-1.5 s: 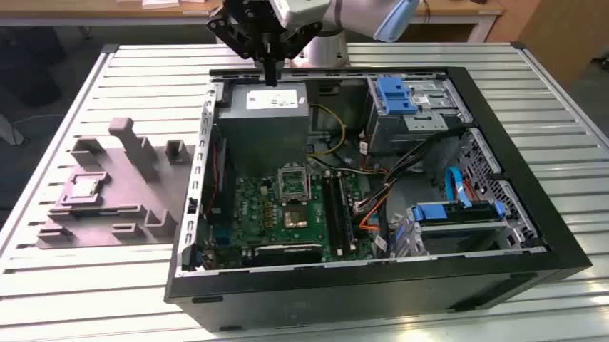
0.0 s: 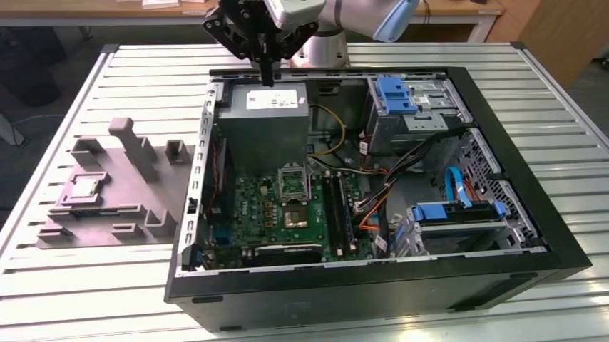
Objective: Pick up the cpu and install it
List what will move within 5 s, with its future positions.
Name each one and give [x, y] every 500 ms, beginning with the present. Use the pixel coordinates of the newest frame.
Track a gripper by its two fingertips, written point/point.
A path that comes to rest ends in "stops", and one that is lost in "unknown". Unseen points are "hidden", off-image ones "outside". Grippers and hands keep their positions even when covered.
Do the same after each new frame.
gripper: [271, 86]/[270, 86] [270, 86]/[269, 86] [258, 88]/[257, 88] [255, 89]/[255, 89] [254, 89]/[253, 89] [253, 89]/[253, 89] [252, 89]/[252, 89] [251, 89]/[250, 89] stops

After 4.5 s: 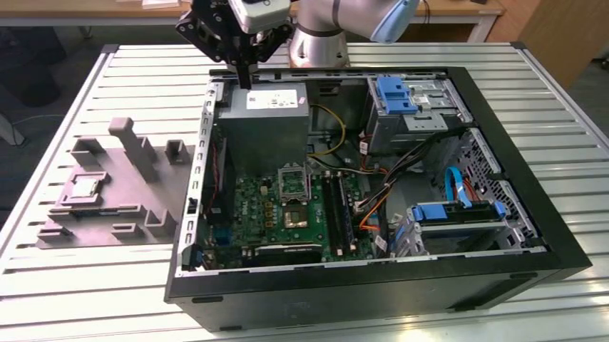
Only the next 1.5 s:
gripper: [249, 89]/[248, 89] [247, 90]/[246, 90] [236, 92]/[235, 92] [235, 92]/[234, 92]

